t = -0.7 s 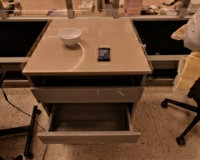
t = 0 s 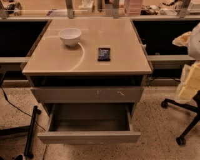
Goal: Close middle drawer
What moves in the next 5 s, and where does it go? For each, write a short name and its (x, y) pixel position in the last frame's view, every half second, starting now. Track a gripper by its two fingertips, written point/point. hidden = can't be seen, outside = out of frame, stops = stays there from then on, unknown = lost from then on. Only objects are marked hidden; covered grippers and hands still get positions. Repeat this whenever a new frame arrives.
robot gripper: (173, 42)/(177, 101) (158, 67)/(157, 127) (143, 91)/(137, 152) (122, 119)/(116, 159) (110, 132)/(106, 159) (104, 140)/(102, 159) (99, 147)/(101, 159) (103, 149)/(103, 153) (107, 145)/(106, 147) (110, 140)/(109, 141) (111, 136)/(111, 138)

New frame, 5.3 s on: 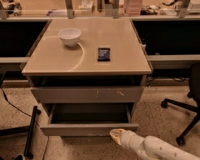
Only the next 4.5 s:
grey drawer: (89, 117) (89, 117) (89, 114) (90, 111) (90, 108) stops
robot gripper: (111, 131)/(110, 133) (109, 131)/(109, 133) (109, 127)/(108, 129) (108, 121)/(107, 123) (107, 116)/(106, 118) (109, 117)/(109, 119) (115, 120)/(114, 122) (121, 124)/(121, 126) (124, 125)/(124, 127) (127, 121)/(120, 132)

